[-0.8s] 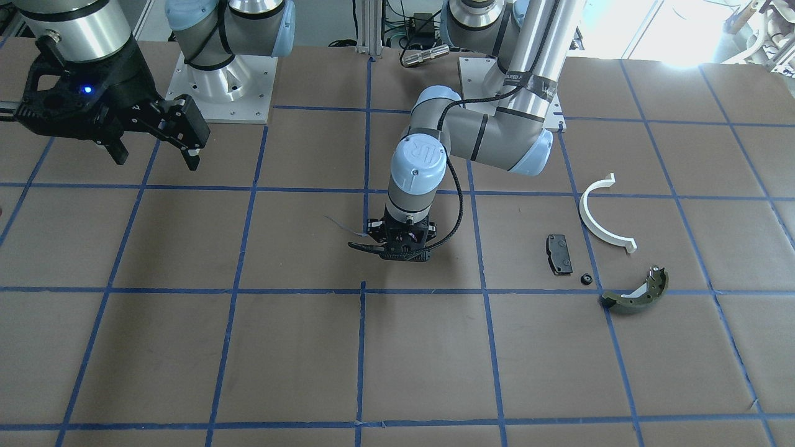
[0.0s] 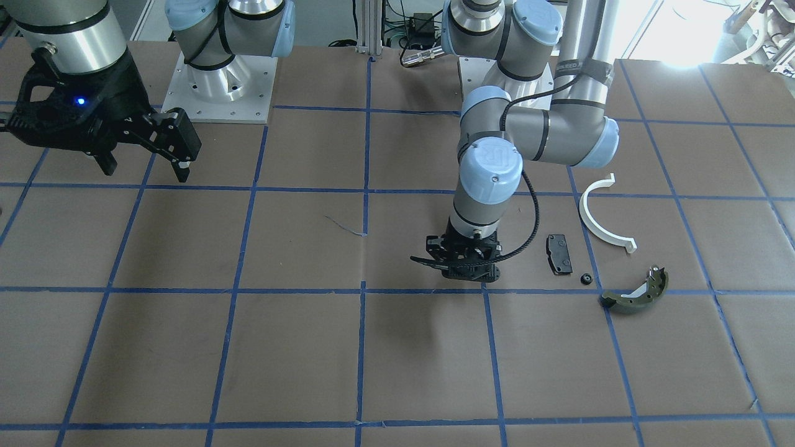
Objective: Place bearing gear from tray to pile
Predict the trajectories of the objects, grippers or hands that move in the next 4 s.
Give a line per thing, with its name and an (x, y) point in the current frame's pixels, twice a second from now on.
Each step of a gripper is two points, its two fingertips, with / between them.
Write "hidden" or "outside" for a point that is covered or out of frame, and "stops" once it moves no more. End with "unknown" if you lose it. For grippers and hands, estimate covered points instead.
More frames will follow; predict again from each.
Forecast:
robot's left gripper: (458, 268)/(447, 267) (546, 271)/(535, 269) (592, 262)/(581, 258) (593, 260)/(582, 257) (606, 263)/(572, 254) (615, 251)/(570, 243) (604, 184)/(547, 180) (567, 150)/(507, 153) (563, 152)/(502, 153)
robot's right gripper: (187, 177)/(120, 171) (187, 173)/(120, 165) (224, 150)/(160, 147) (229, 143)/(165, 141) (230, 143)/(166, 142) (229, 144)/(165, 143) (229, 145)/(165, 145) (227, 149)/(163, 148) (224, 150)/(160, 148)

